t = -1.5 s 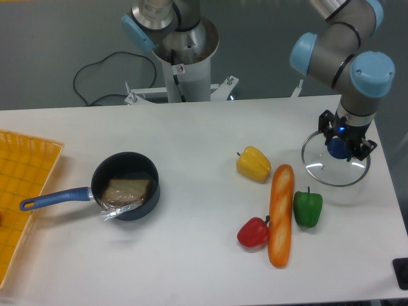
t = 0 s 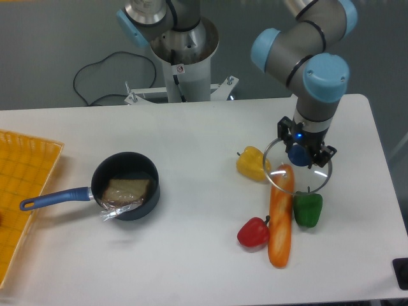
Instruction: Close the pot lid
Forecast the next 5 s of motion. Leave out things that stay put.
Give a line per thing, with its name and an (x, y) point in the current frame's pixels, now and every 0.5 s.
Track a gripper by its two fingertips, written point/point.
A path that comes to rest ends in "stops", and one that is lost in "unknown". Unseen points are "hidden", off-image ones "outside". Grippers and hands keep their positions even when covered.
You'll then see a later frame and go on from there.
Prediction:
glass pot lid with blue knob: (297, 166) (272, 164) (251, 159) (228, 157) (199, 160) (177, 164) (164, 170) (152, 177) (142, 182) (137, 186) (131, 187)
gripper: (311, 165)/(292, 151) (286, 163)/(267, 150) (264, 156)/(245, 144) (239, 151)/(219, 141) (203, 156)/(182, 148) (185, 155)/(162, 150) (168, 160)/(145, 157) (156, 167)/(134, 164) (153, 172)/(130, 170) (147, 176)/(125, 175) (141, 177)/(119, 176)

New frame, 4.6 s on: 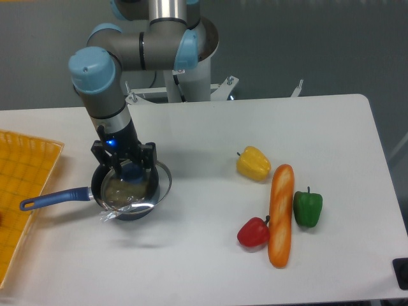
glass pot lid with blue knob: (136, 186) (131, 186) (128, 186) (130, 187) (133, 188) (133, 188) (133, 188) (130, 186) stops
gripper: (146, 177)/(124, 175) (140, 177)/(118, 176) (136, 175)/(114, 174) (140, 177)/(118, 176) (141, 179)/(119, 178) (143, 179)/(121, 178) (143, 178)/(122, 177) (139, 176)/(118, 175) (139, 175)/(118, 174) (140, 175)/(117, 174) (143, 174)/(115, 173)

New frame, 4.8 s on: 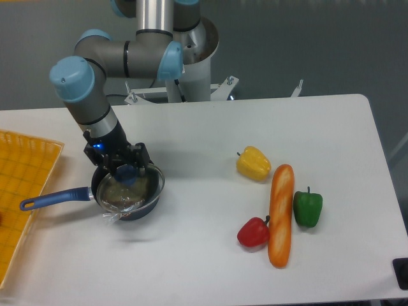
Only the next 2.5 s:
gripper: (142, 174)/(117, 173) (145, 173)/(113, 172) (144, 173)/(112, 172) (152, 174)/(117, 173) (182, 171)/(145, 170) (218, 162)/(183, 154)

